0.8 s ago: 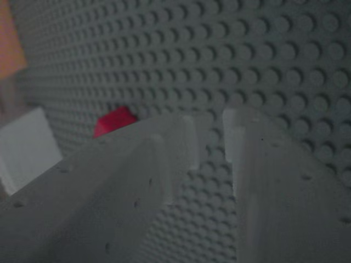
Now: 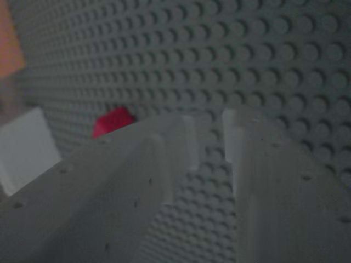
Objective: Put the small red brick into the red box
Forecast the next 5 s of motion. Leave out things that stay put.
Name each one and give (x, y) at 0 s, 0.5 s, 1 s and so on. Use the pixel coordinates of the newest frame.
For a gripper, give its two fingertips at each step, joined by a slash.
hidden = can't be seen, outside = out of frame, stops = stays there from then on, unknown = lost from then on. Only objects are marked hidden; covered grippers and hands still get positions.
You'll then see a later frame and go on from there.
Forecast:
small red brick: (120, 141) (254, 100) (218, 94) (159, 101) (176, 127) (194, 153) (194, 154) (194, 154) (194, 154) (194, 154) (224, 129)
white gripper: (208, 119)/(229, 114) (127, 118)/(229, 114) (97, 118)/(229, 114) (90, 118)/(229, 114) (128, 118)/(230, 114) (166, 118)/(230, 114) (166, 118)/(230, 114) (166, 118)/(230, 114) (166, 118)/(230, 114) (166, 118)/(230, 114) (156, 118)/(230, 114)

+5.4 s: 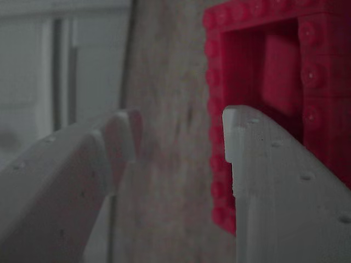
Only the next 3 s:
white gripper: (138, 117)/(229, 113) (166, 118)/(229, 113) (194, 119)/(229, 114) (206, 119)/(229, 114) stops

